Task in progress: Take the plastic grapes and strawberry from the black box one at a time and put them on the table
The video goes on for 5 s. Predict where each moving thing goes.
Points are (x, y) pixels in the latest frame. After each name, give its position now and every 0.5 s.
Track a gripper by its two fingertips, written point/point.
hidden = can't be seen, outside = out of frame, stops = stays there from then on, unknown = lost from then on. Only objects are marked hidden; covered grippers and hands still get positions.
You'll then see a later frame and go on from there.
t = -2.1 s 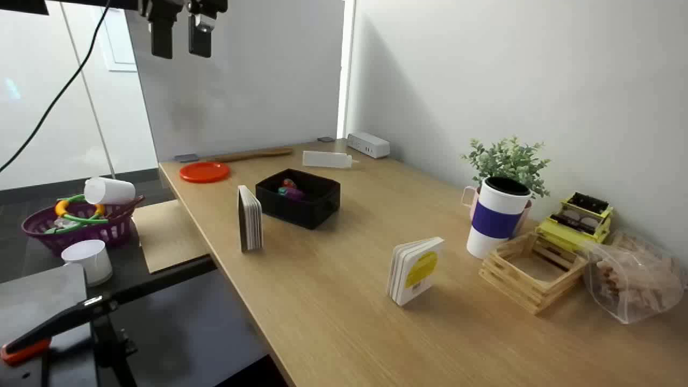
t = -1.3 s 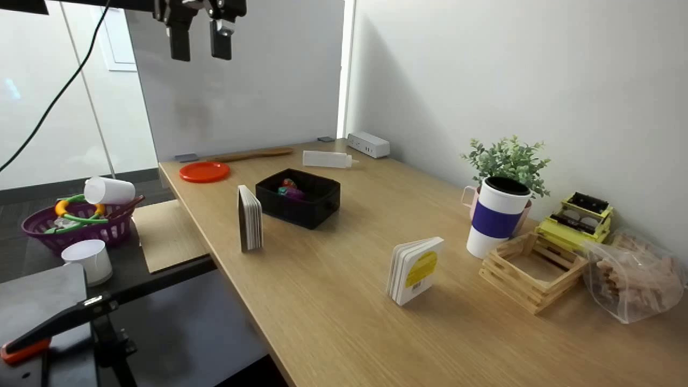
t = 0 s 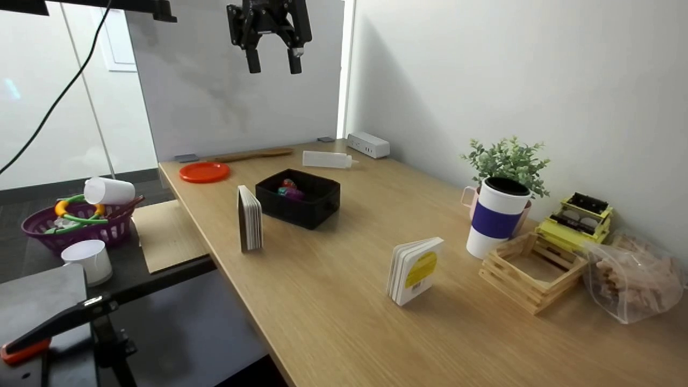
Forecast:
gripper: (296, 71)/(258, 72) (309, 111)/(274, 101) (315, 131)/(281, 119) (315, 138)/(282, 125) (314, 171)/(285, 156) (310, 181)/(282, 164) (306, 194)/(280, 175) (304, 196)/(278, 177) (290, 191)/(264, 169) (289, 188)/(263, 167) (291, 198)/(266, 178)

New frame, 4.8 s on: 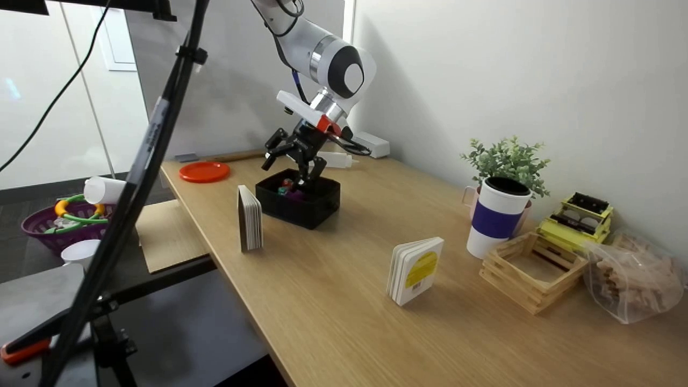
gripper: (291, 192)/(266, 172) (290, 202)/(266, 182) (289, 201)/(266, 181) (292, 198)/(268, 179) (292, 194)/(269, 178) (290, 193)/(268, 178) (289, 191)/(266, 176) (299, 197)/(277, 182) (302, 210)/(278, 194) (297, 210)/(282, 200) (294, 208)/(285, 201)

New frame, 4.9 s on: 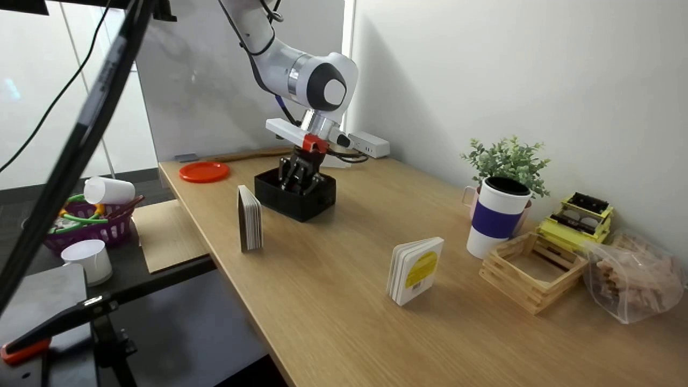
purple plastic grapes: (299, 191) (297, 189) (296, 186) (297, 176) (299, 165) (308, 157) (316, 165) (323, 199) (329, 224) stops
gripper: (294, 208)/(285, 202) (292, 207)/(282, 200) (288, 202)/(278, 196) (291, 192)/(281, 188) (292, 180)/(283, 177) (298, 167)/(290, 165) (308, 170)/(302, 167) (311, 214)/(309, 206) (308, 239)/(308, 228) (309, 235)/(308, 220) (309, 220)/(307, 197)

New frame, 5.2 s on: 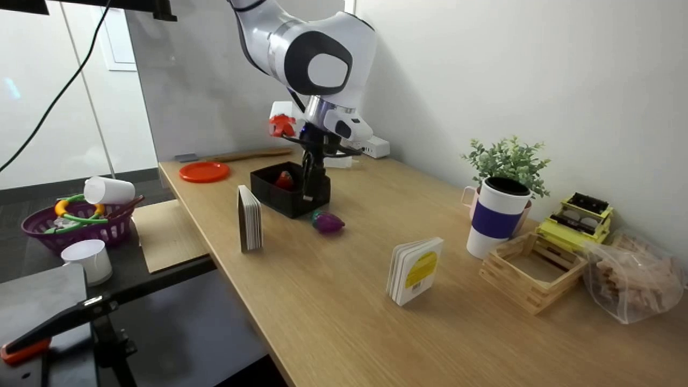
red plastic strawberry: (285, 182) (285, 182) (285, 182) (285, 182) (285, 182) (285, 182) (285, 182) (287, 181) (294, 181) (298, 182) (300, 174)
gripper: (305, 208)/(303, 186) (294, 179)/(290, 165) (294, 171)/(279, 158) (291, 178)/(268, 163) (284, 190)/(258, 175) (291, 189)/(263, 174) (297, 186)/(270, 173) (307, 189)/(280, 177) (306, 189)/(289, 181) stops

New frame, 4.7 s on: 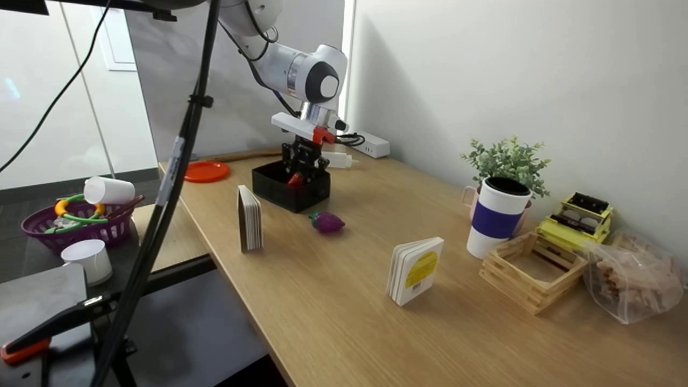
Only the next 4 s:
red plastic strawberry: (298, 182) (303, 167) (307, 153) (312, 141) (317, 164) (322, 187) (325, 204) stops
gripper: (304, 188)/(291, 182) (304, 185)/(292, 180) (305, 163)/(294, 160) (319, 145)/(310, 143) (335, 168)/(327, 164) (333, 208)/(326, 198) (330, 214)/(323, 204) (330, 211)/(317, 194) (328, 186)/(314, 171)

